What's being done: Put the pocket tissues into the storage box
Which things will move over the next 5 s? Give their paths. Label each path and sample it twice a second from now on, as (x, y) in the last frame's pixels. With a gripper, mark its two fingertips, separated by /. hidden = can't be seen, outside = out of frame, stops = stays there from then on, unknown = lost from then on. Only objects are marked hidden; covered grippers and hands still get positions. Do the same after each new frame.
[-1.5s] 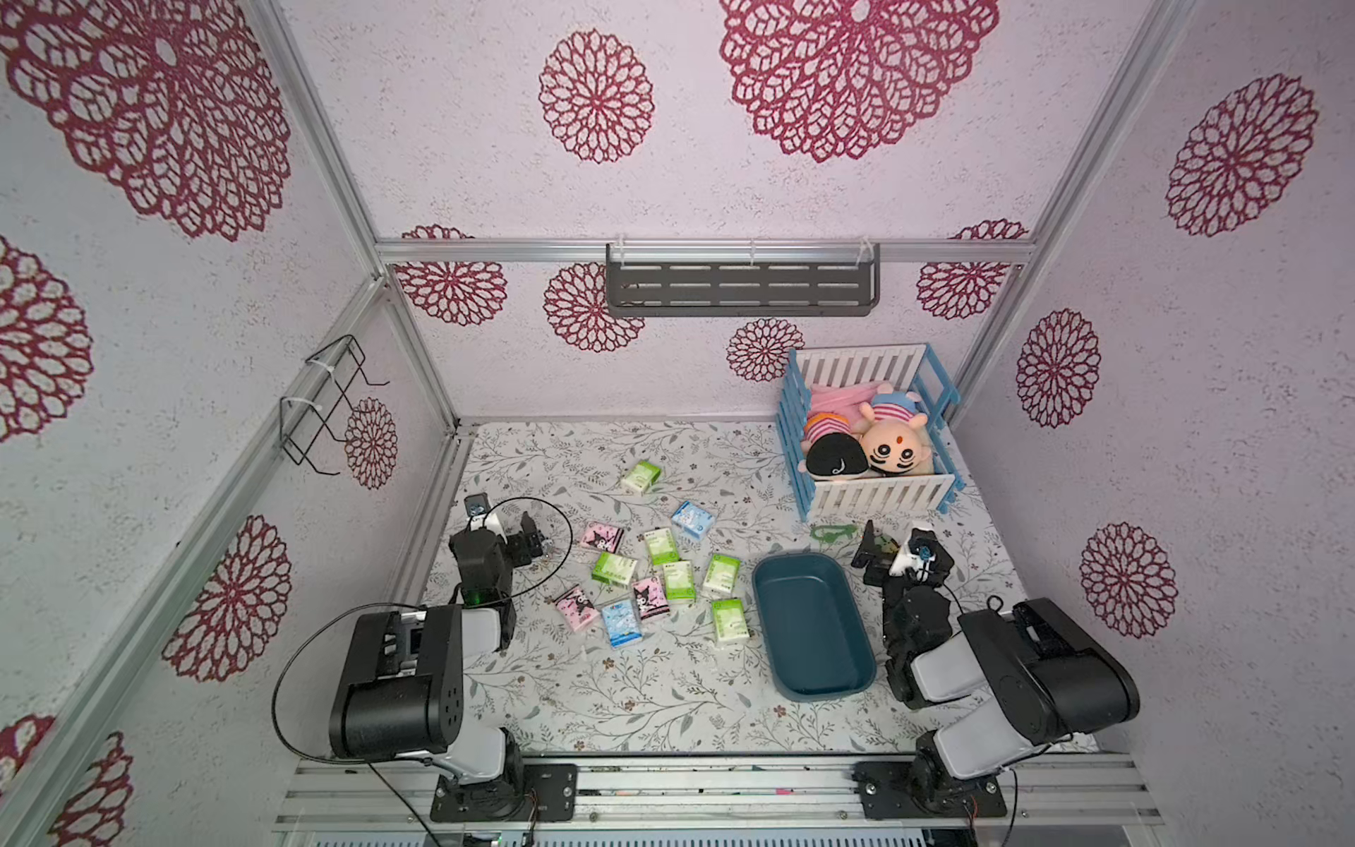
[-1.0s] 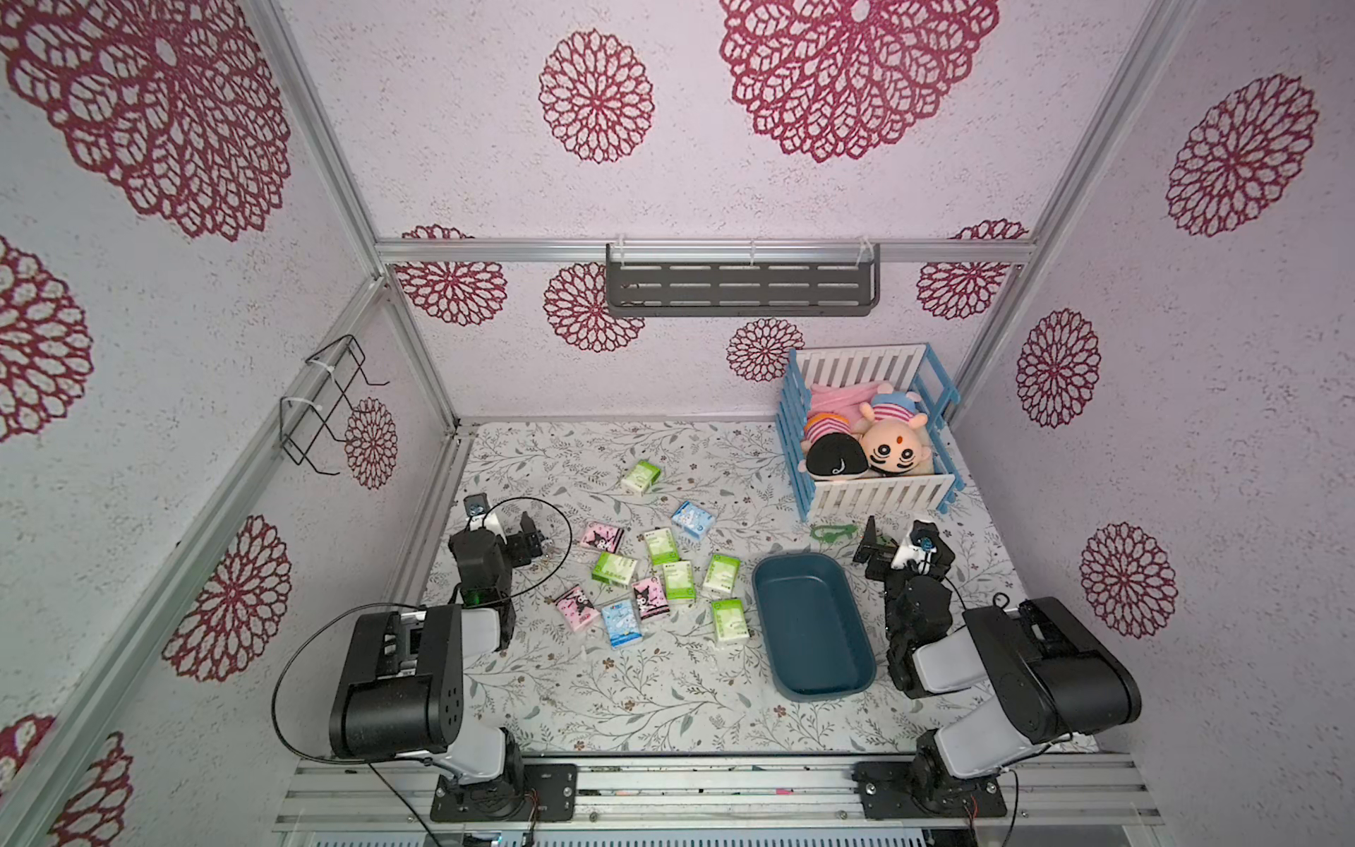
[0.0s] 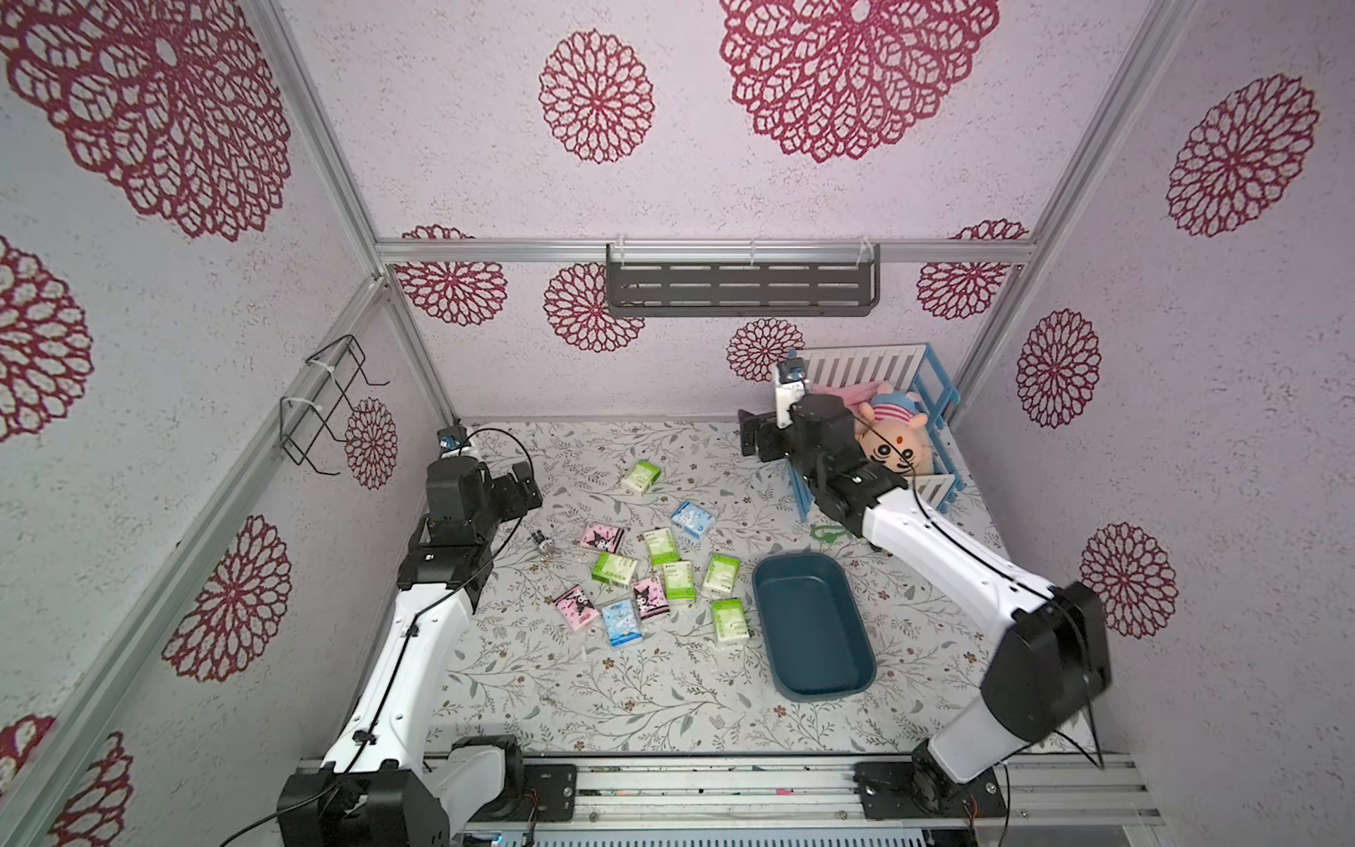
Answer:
blue tissue pack: (690, 519) (690, 519) (690, 519) (690, 519) (690, 521) (694, 515) (775, 523) (781, 595) stops
robot's left gripper: (470, 485)/(527, 467) (481, 497)/(535, 477) (487, 504)/(539, 483) (487, 506)/(540, 486) (488, 507)/(540, 487) (493, 507)/(546, 487) (541, 493)/(594, 484) (570, 491)/(622, 486) stops
robot's right gripper: (741, 414)/(795, 402) (680, 498)/(716, 479) (675, 517)/(708, 497) (676, 522)/(704, 504) (681, 527)/(702, 513) (687, 519)/(704, 511) (766, 531)/(787, 529) (778, 595)/(799, 595) (769, 595)/(792, 596) (762, 593)/(792, 594) (764, 566)/(801, 566)

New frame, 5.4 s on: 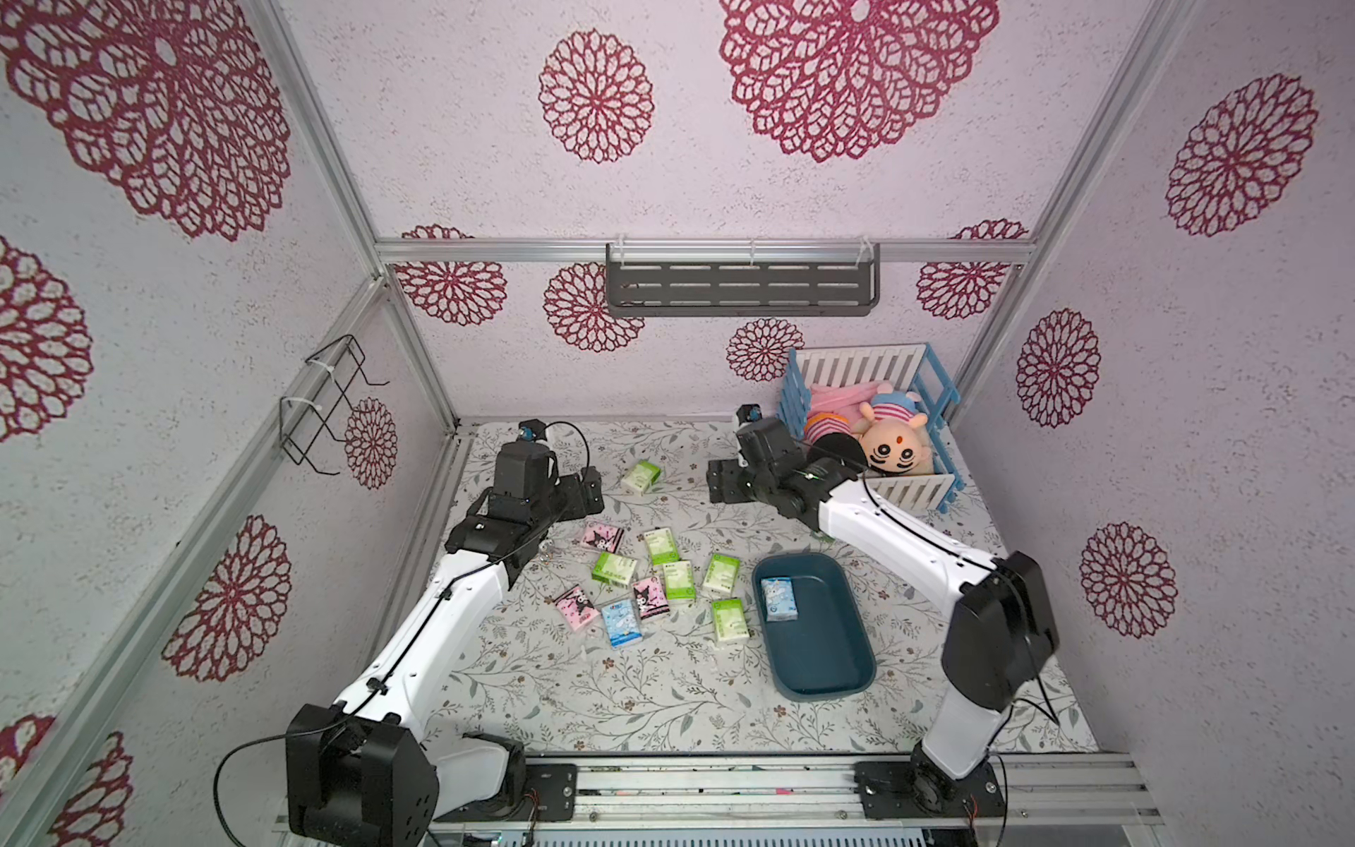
green tissue pack: (641, 476) (641, 476) (641, 476) hidden hidden hidden hidden (685, 510) (753, 546) (804, 581) (812, 577)
robot's left gripper: (543, 486)/(598, 477) (516, 493)/(570, 478) (517, 498)/(570, 483) (516, 501)/(570, 487) (513, 502)/(567, 489) (510, 505)/(565, 492) (504, 506)/(560, 491) (516, 505)/(568, 489) (569, 492)/(618, 481) stops
robot's right gripper: (709, 478)/(751, 475) (634, 458)/(675, 456) (629, 465)/(667, 464) (630, 476)/(663, 478) (633, 480)/(656, 482) (642, 480)/(645, 480) (653, 495)/(655, 495) (693, 510)/(695, 509) (801, 557)/(803, 556) (820, 598)/(822, 598) (817, 595)/(819, 597)

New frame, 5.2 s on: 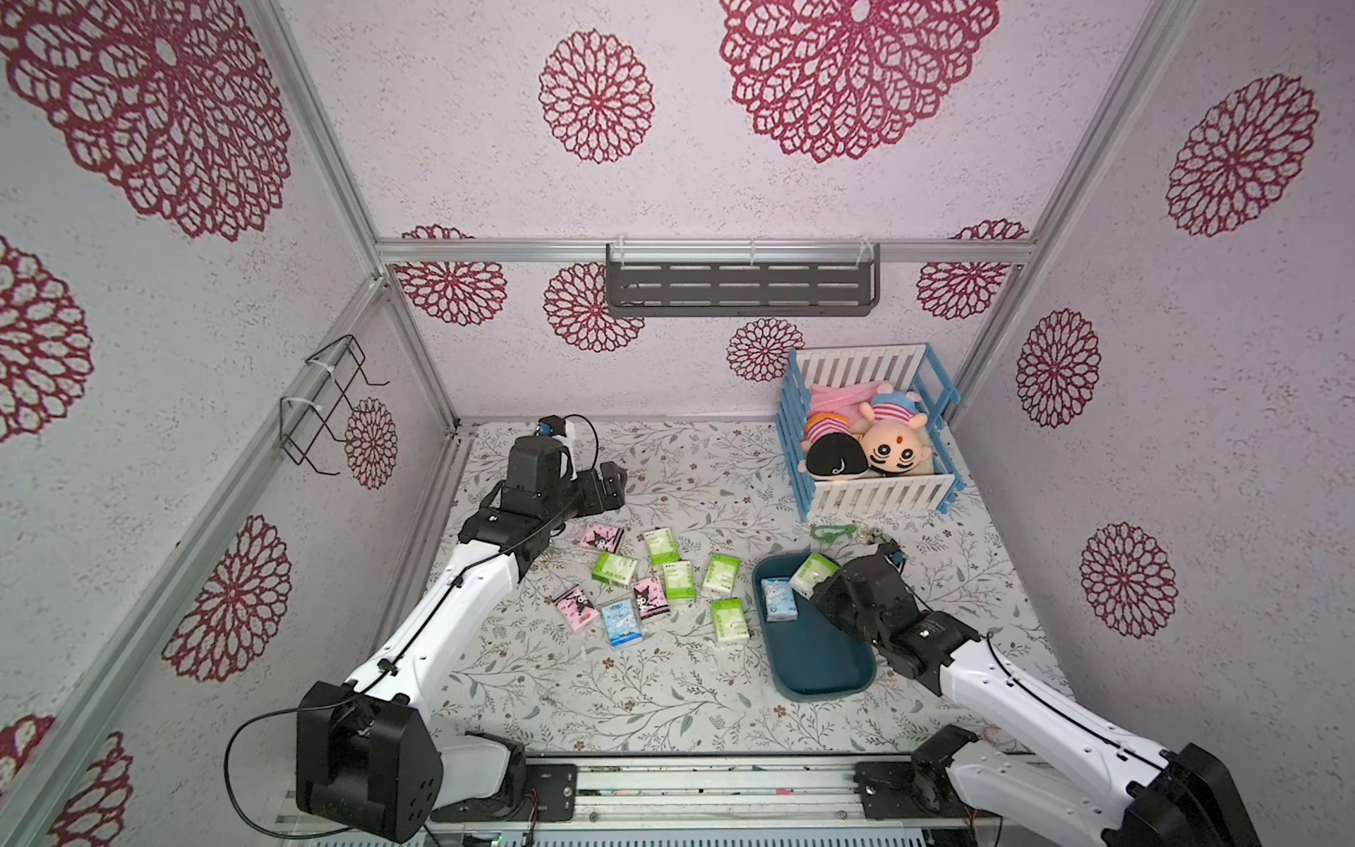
robot's left gripper: (576, 484)/(625, 474) (572, 483)/(623, 475) (569, 484)/(621, 477) (569, 483)/(621, 476) (567, 480)/(620, 474) (567, 481)/(619, 474) (566, 480)/(618, 474) (563, 482)/(616, 475) (541, 480)/(597, 469) (514, 487)/(572, 473) (455, 514)/(512, 490)
robot's right gripper: (817, 589)/(818, 590) (818, 592)/(819, 594) (806, 580)/(820, 602) (803, 577)/(803, 577) (799, 586)/(799, 586) (804, 577)/(804, 577) (790, 579)/(790, 579) (797, 581)/(798, 581) (793, 560)/(812, 563) (781, 554)/(810, 557) (667, 512)/(700, 509)

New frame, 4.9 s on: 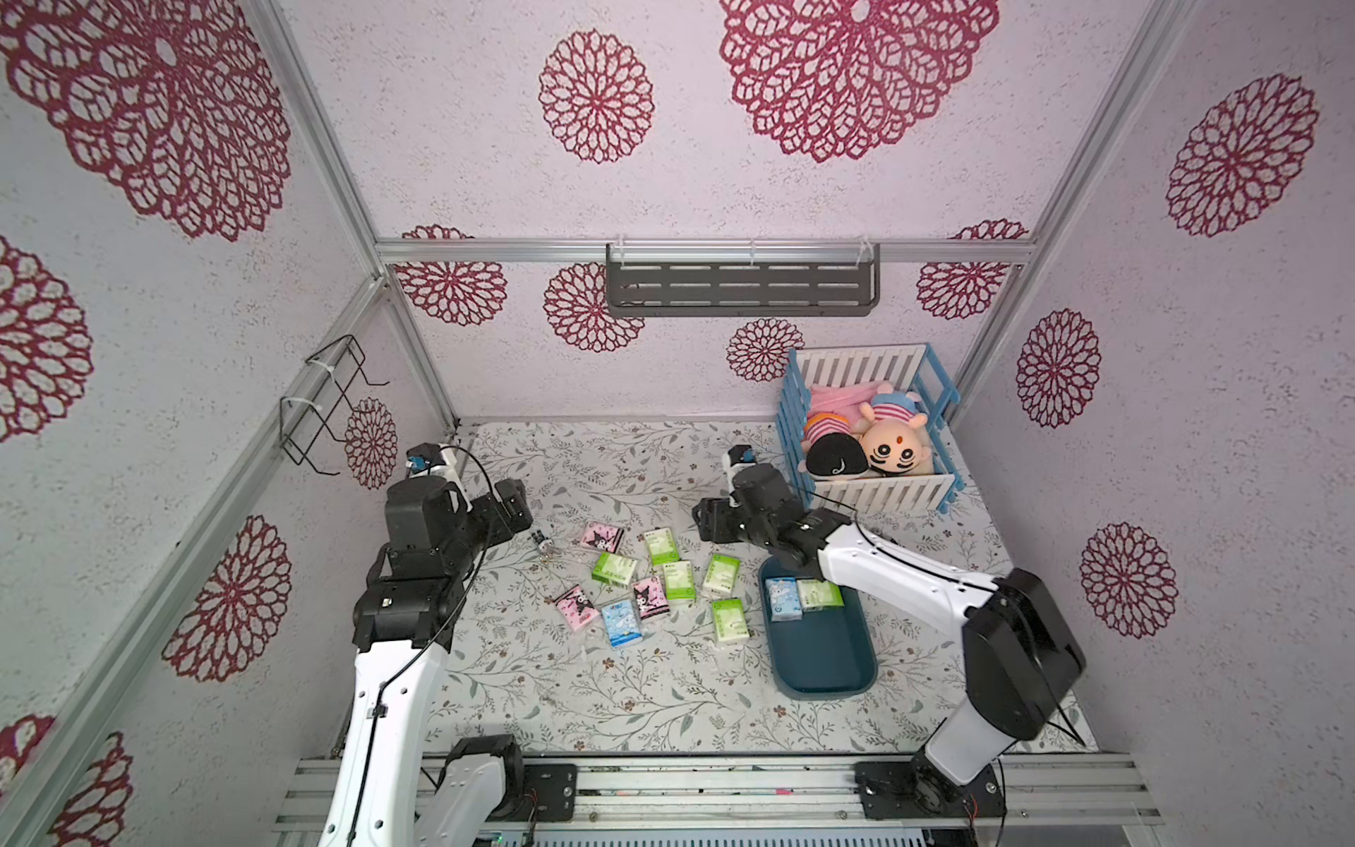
pink tissue pack: (603, 538) (603, 538) (603, 538) (602, 538) (600, 538) (598, 538) (594, 538) (611, 518) (728, 505) (793, 587) (801, 628)
robot's left gripper: (462, 508)/(519, 485) (455, 517)/(510, 492) (471, 519)/(522, 494) (476, 517)/(526, 492) (476, 519)/(525, 494) (475, 520)/(525, 495) (474, 521)/(524, 496) (477, 518)/(527, 493) (522, 505)/(573, 488) (543, 499)/(593, 484) (538, 497)/(589, 482)
robot's right gripper: (694, 513)/(727, 511) (646, 509)/(680, 507) (644, 524)/(675, 519) (614, 506)/(642, 497) (596, 526)/(619, 514) (596, 537)/(612, 527) (601, 532)/(604, 530) (615, 507)/(617, 507) (745, 508)/(747, 509) (824, 607)/(826, 609) (812, 631)/(814, 632)

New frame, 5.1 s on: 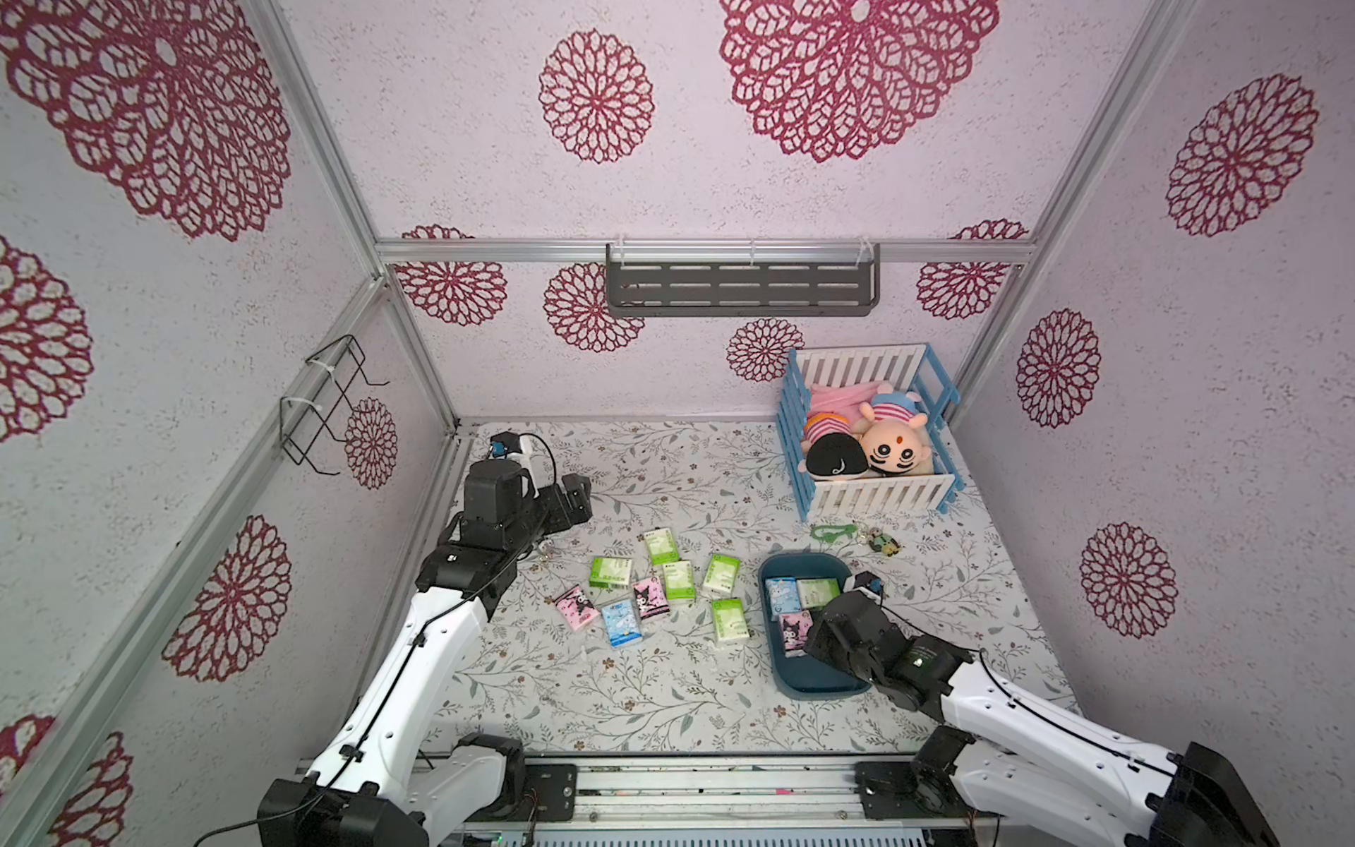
green tissue pack: (661, 546) (661, 546) (661, 546) (661, 546) (661, 546) (661, 546) (661, 546) (661, 546) (661, 546) (662, 543) (689, 552)
robot's left gripper: (537, 496)/(589, 482) (534, 498)/(586, 484) (533, 500)/(585, 486) (532, 499)/(585, 486) (513, 497)/(566, 479) (482, 508)/(531, 482) stops
robot's right gripper: (810, 634)/(812, 635) (803, 640)/(805, 641) (796, 636)/(798, 637) (789, 625)/(815, 636) (745, 546)/(780, 548) (645, 531)/(675, 524) (634, 532)/(668, 522) (639, 544)/(670, 533) (645, 546)/(676, 535) (650, 542)/(666, 537) (654, 528)/(669, 525)

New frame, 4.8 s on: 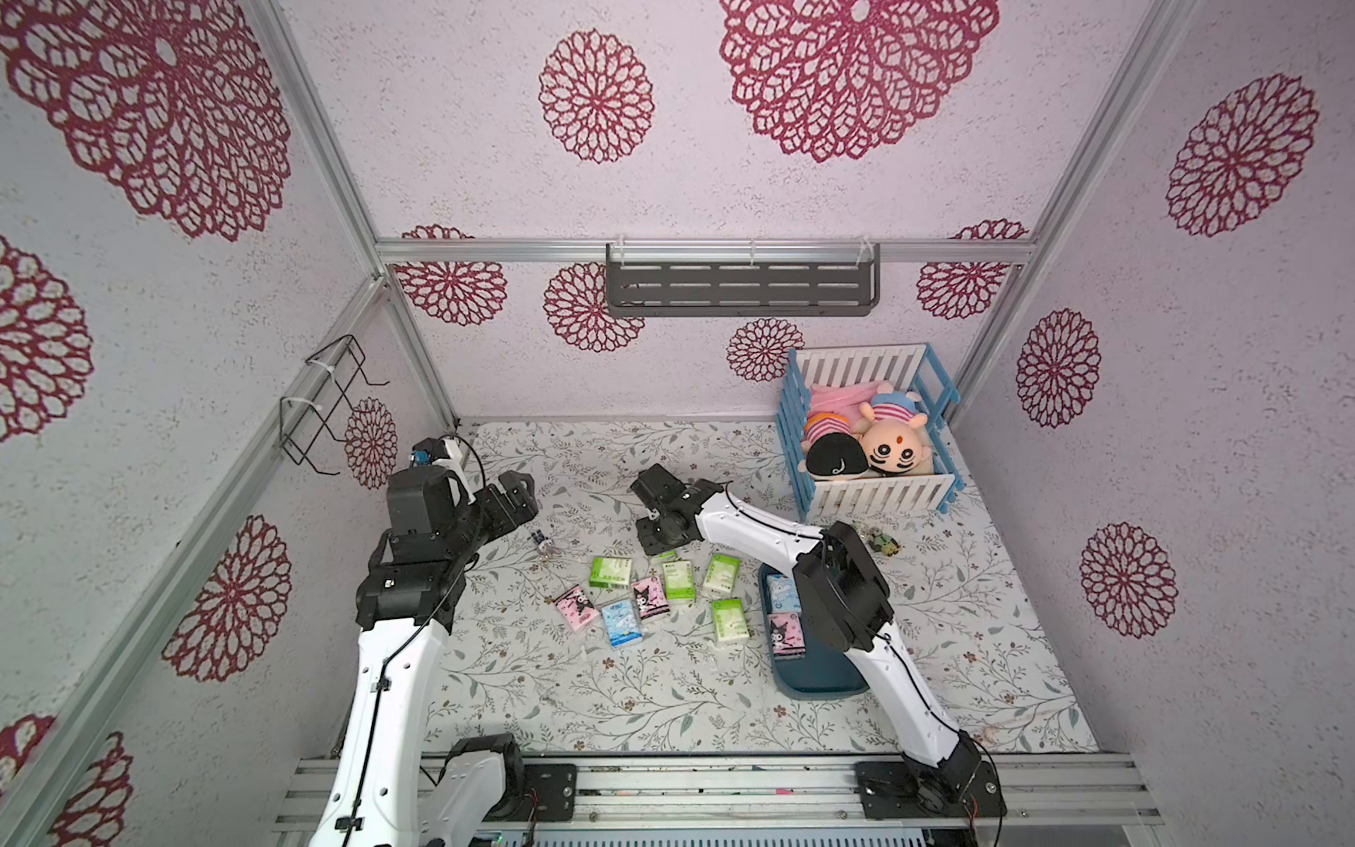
green tissue pack: (661, 542) (732, 568) (793, 596) (806, 627) (822, 632) (838, 639) (838, 639) (837, 638) (823, 620) (793, 608) (791, 608)
robot's left gripper: (480, 505)/(530, 479) (487, 505)/(537, 480) (520, 496)/(570, 477) (520, 494)/(571, 475) (523, 495)/(573, 476) (521, 495)/(572, 476) (522, 494)/(572, 475) (520, 494)/(572, 475) (516, 485)/(569, 467) stops
robot's right gripper: (649, 540)/(664, 535) (694, 513)/(710, 512) (795, 589)/(811, 597) (799, 604)/(824, 626) (776, 588)/(812, 595) (816, 619)/(836, 617) (820, 634)/(837, 632) (821, 637)/(833, 637) (819, 624)/(821, 624) (784, 607)/(785, 606) (766, 614)/(795, 599)

